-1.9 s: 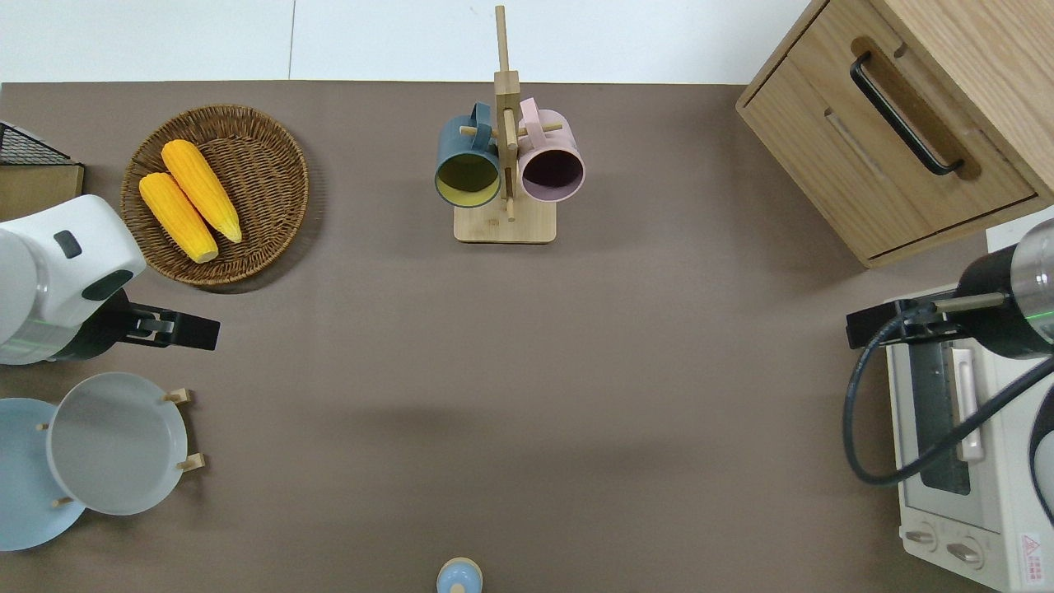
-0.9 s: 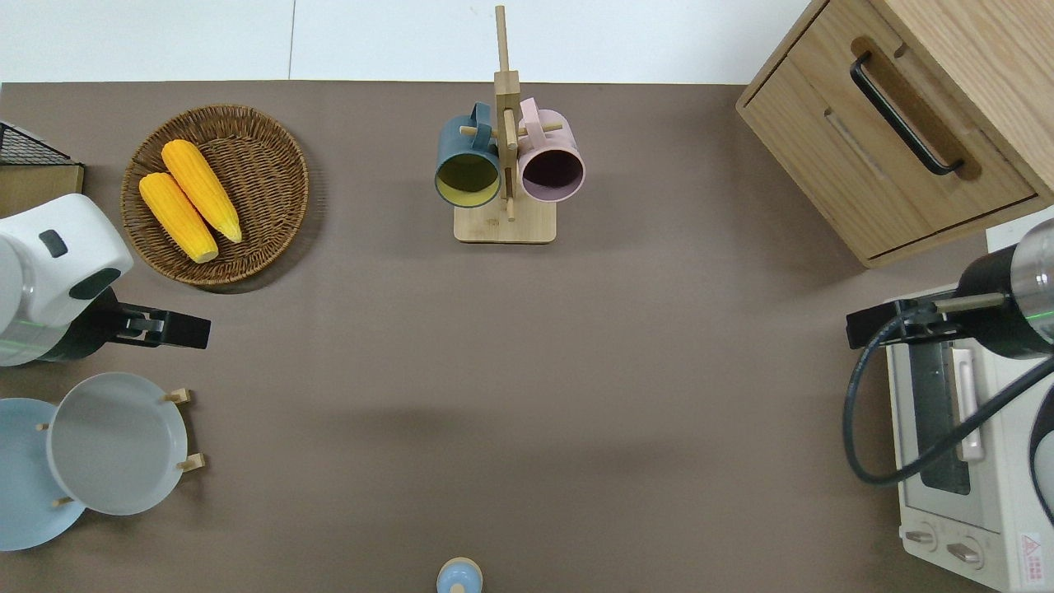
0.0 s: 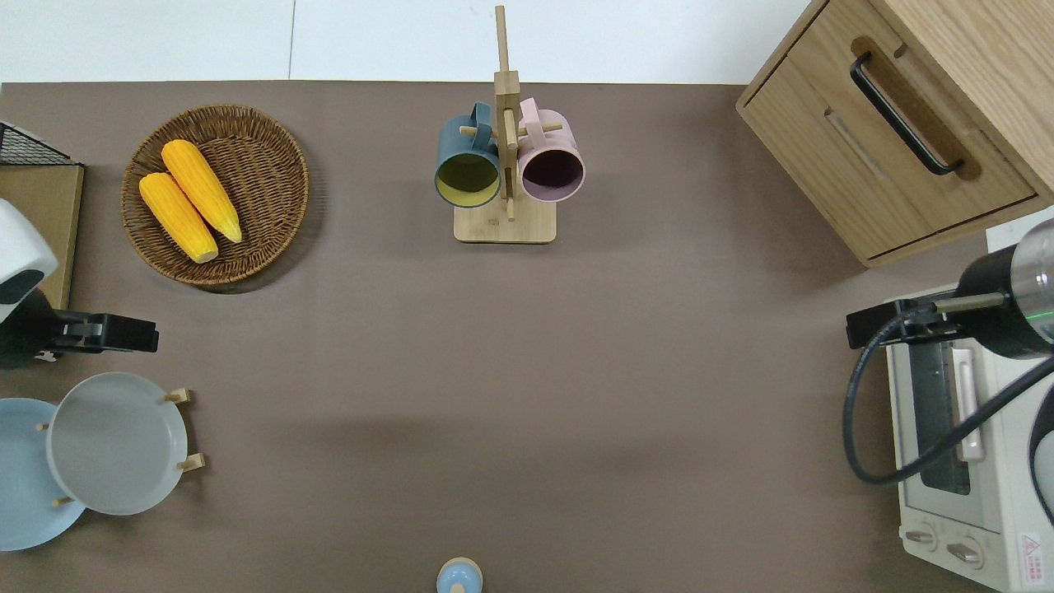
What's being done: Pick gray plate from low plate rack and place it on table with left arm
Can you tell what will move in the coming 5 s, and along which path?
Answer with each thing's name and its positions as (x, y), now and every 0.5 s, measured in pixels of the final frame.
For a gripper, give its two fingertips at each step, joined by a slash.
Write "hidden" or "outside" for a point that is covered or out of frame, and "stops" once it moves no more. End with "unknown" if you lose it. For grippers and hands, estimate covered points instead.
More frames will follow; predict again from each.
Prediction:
gray plate: (117, 443) (117, 443) (117, 443) (117, 443) (117, 443) (117, 443) (117, 443) (118, 442) (118, 442) (107, 441) (74, 438)
robot's left gripper: (119, 344)/(31, 347) (74, 357)/outside (70, 391)/outside (93, 430)/(8, 436) (104, 437)/(24, 444) (129, 442)/(53, 449) (130, 446)/(57, 452) (115, 448)/(84, 451) (98, 449)/(91, 450) (97, 447)/(90, 447) (59, 439)/(51, 440)

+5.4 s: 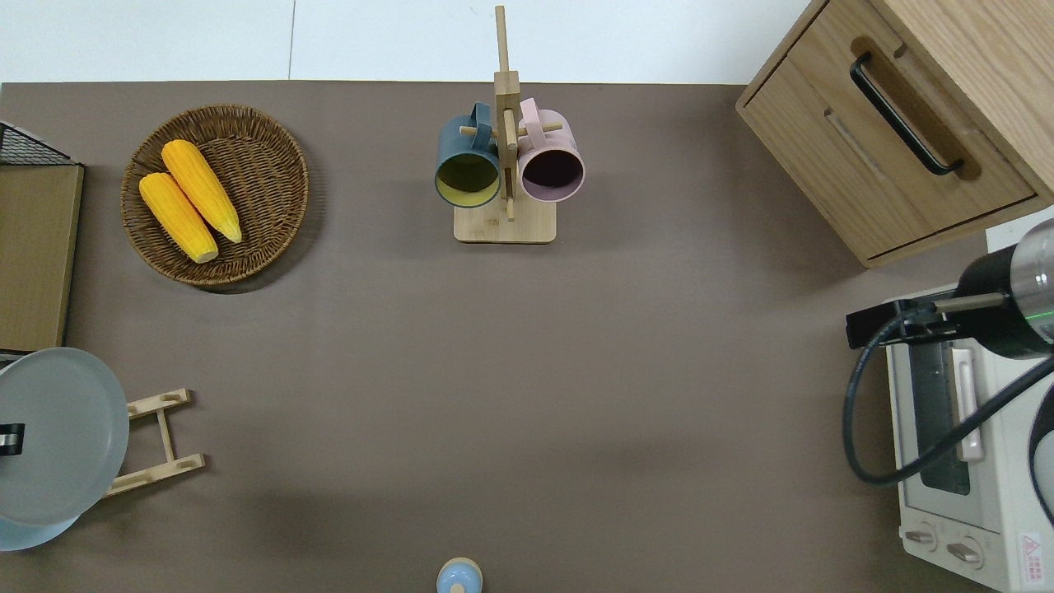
gray plate: (48, 437) (40, 433) (91, 437) (146, 441) (205, 451) (249, 457) (292, 458) (313, 459) stops
robot's left gripper: (17, 442)/(8, 443) (4, 440)/outside (42, 446)/(34, 447) (111, 449)/(105, 450) (177, 457)/(172, 458) (224, 463)/(219, 464) (272, 460)/(268, 461) (293, 460)/(288, 460) (296, 464)/(292, 464) (298, 461)/(292, 462) (311, 460)/(269, 462)

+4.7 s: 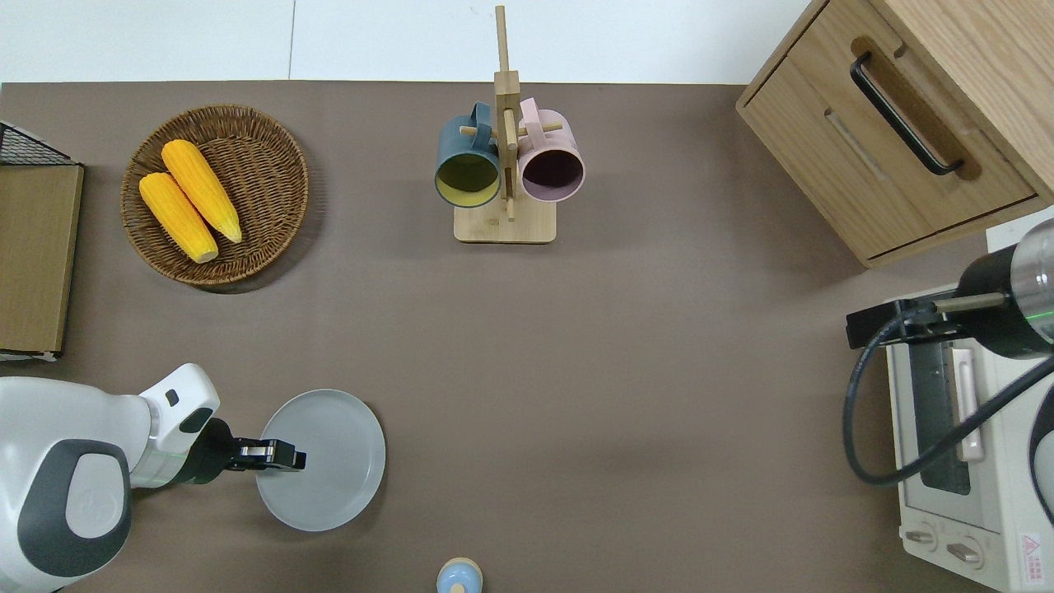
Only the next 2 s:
robot's left gripper: (304, 462)/(286, 463) (308, 457)/(259, 458) (286, 431)/(232, 432) (239, 409)/(174, 404) (207, 391)/(129, 382)

